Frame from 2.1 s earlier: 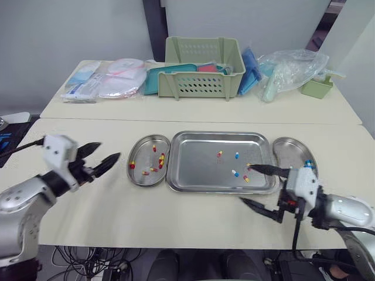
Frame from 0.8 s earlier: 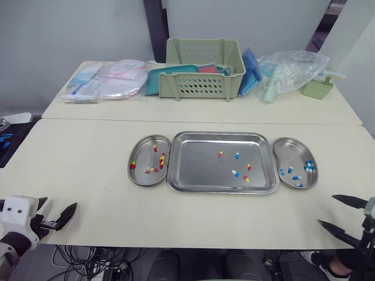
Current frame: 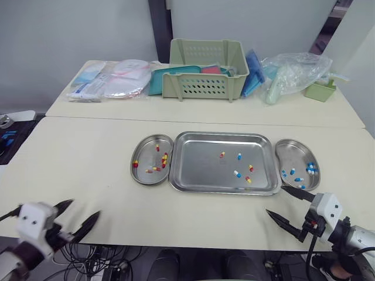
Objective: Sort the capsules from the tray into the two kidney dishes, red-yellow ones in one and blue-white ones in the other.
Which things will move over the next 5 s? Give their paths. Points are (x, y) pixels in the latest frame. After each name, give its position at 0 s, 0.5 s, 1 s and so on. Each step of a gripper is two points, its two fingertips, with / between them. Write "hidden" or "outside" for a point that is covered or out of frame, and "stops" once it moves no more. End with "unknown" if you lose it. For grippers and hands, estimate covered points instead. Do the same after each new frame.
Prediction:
red-yellow capsule: (220, 154) (220, 154) (220, 154) (220, 154) (221, 154) hidden hidden hidden hidden hidden (138, 173)
left gripper: (74, 200)/(101, 211) (158, 155)/(178, 171) (192, 142)/(212, 156) (207, 144)/(220, 156) (217, 148)/(225, 155) (216, 144)/(219, 147) (166, 151)/(169, 153) (148, 152)/(155, 157) (140, 151)/(153, 160) (132, 150)/(151, 162) (104, 157)/(127, 171)
right gripper: (281, 187)/(265, 209) (274, 188)/(259, 211) (274, 184)/(257, 206) (273, 184)/(255, 206) (272, 185)/(252, 205) (270, 184)/(251, 204) (246, 179)/(236, 209) (237, 177)/(230, 209) (233, 176)/(226, 208) (230, 175)/(223, 206) (262, 169)/(253, 198)

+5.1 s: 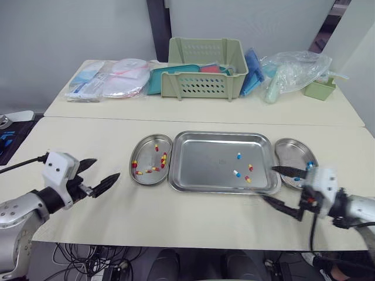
blue-white capsule: (236, 173) (236, 173) (236, 173) (236, 173) (236, 173) (236, 173) (236, 173) (236, 173) (236, 172) (248, 167) hidden
left gripper: (97, 159)/(121, 173) (74, 177)/(99, 190) (64, 193)/(88, 206) (107, 195)/(126, 216) (158, 188)/(173, 217) (165, 186)/(179, 216) (168, 185)/(181, 215) (169, 185)/(183, 215) (172, 184)/(185, 213) (176, 185)/(188, 217) (183, 185)/(193, 220)
right gripper: (271, 168)/(261, 196) (322, 175)/(310, 200) (362, 181)/(347, 204) (361, 188)/(346, 210) (370, 200)/(353, 222) (305, 185)/(295, 203) (255, 172)/(249, 186) (237, 166)/(229, 177) (237, 170)/(234, 174) (250, 166)/(248, 170) (277, 166)/(274, 169)

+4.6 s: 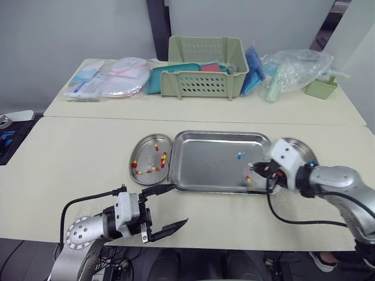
blue-white capsule: (251, 166) hidden hidden hidden (302, 175) stops
left gripper: (178, 185)/(189, 218) (184, 185)/(194, 220) (167, 184)/(179, 215) (113, 181)/(133, 199) (65, 184)/(92, 191) (49, 202)/(76, 209) (52, 201)/(79, 208) (63, 198)/(89, 208) (74, 195)/(99, 209) (94, 196)/(117, 213) (129, 187)/(146, 206)
right gripper: (253, 164)/(251, 169) (283, 167)/(280, 170) (307, 172)/(303, 176) (323, 184)/(317, 191) (337, 193)/(327, 205) (345, 194)/(329, 214) (343, 193)/(328, 213) (342, 192)/(327, 213) (342, 192)/(326, 213) (304, 189)/(288, 212) (288, 189)/(271, 213)

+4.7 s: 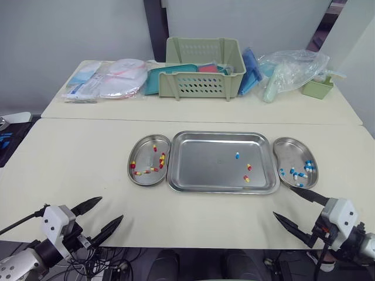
red-yellow capsule: (247, 179) (247, 179) (247, 179) (247, 179) (247, 179) (247, 179) (256, 171) (259, 166) stops
left gripper: (103, 197)/(124, 215) (146, 180)/(161, 201) (190, 164)/(198, 187) (218, 160)/(227, 178) (236, 166)/(246, 182) (243, 169)/(252, 183) (246, 174)/(249, 179) (247, 173)/(249, 176) (183, 169)/(193, 178) (104, 164)/(123, 181) (62, 198)/(88, 207)
right gripper: (289, 187)/(272, 211) (287, 190)/(270, 214) (284, 193)/(268, 216) (285, 198)/(269, 221) (286, 202)/(269, 224) (285, 200)/(268, 222) (284, 198)/(266, 220) (284, 194)/(266, 215) (300, 189)/(283, 211) (321, 184)/(306, 207) (335, 183)/(321, 204)

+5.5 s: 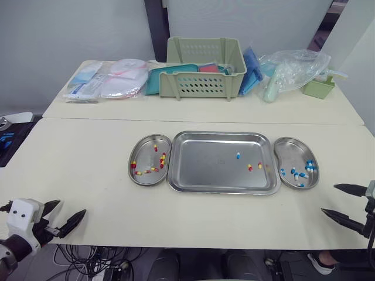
left gripper: (60, 200)/(86, 209) (65, 198)/(91, 207) (70, 195)/(95, 205) (73, 194)/(98, 204) (93, 195)/(115, 209) (129, 194)/(147, 214) (149, 188)/(165, 210) (160, 183)/(176, 206) (164, 181)/(179, 204) (165, 180)/(181, 203) (166, 178)/(181, 201)
right gripper: (333, 186)/(321, 208) (314, 185)/(301, 208) (296, 185)/(281, 208) (284, 185)/(269, 209) (286, 188)/(271, 211) (287, 184)/(272, 208) (283, 168)/(268, 192) (258, 155)/(244, 171) (240, 149)/(230, 160) (238, 151)/(234, 157) (238, 151)/(235, 155)

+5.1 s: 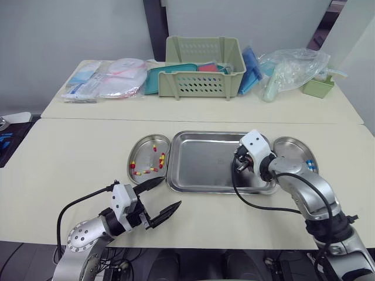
blue-white capsule: hidden (287, 151) hidden (303, 169) stops
left gripper: (166, 177)/(182, 201) (174, 181)/(187, 210) (179, 184)/(189, 217) (154, 170)/(169, 193) (113, 184)/(133, 201) (73, 198)/(97, 208) (57, 208)/(83, 216) (126, 171)/(144, 193) (203, 160)/(212, 180) (244, 158)/(254, 174) (250, 162)/(259, 177)
right gripper: (237, 150)/(235, 154) (288, 150)/(286, 153) (298, 166)/(295, 168) (316, 158)/(295, 172) (317, 173)/(298, 191) (317, 189)/(301, 211) (297, 192)/(281, 215) (291, 195)/(274, 217) (294, 195)/(275, 215) (293, 194)/(272, 212) (293, 197)/(271, 214)

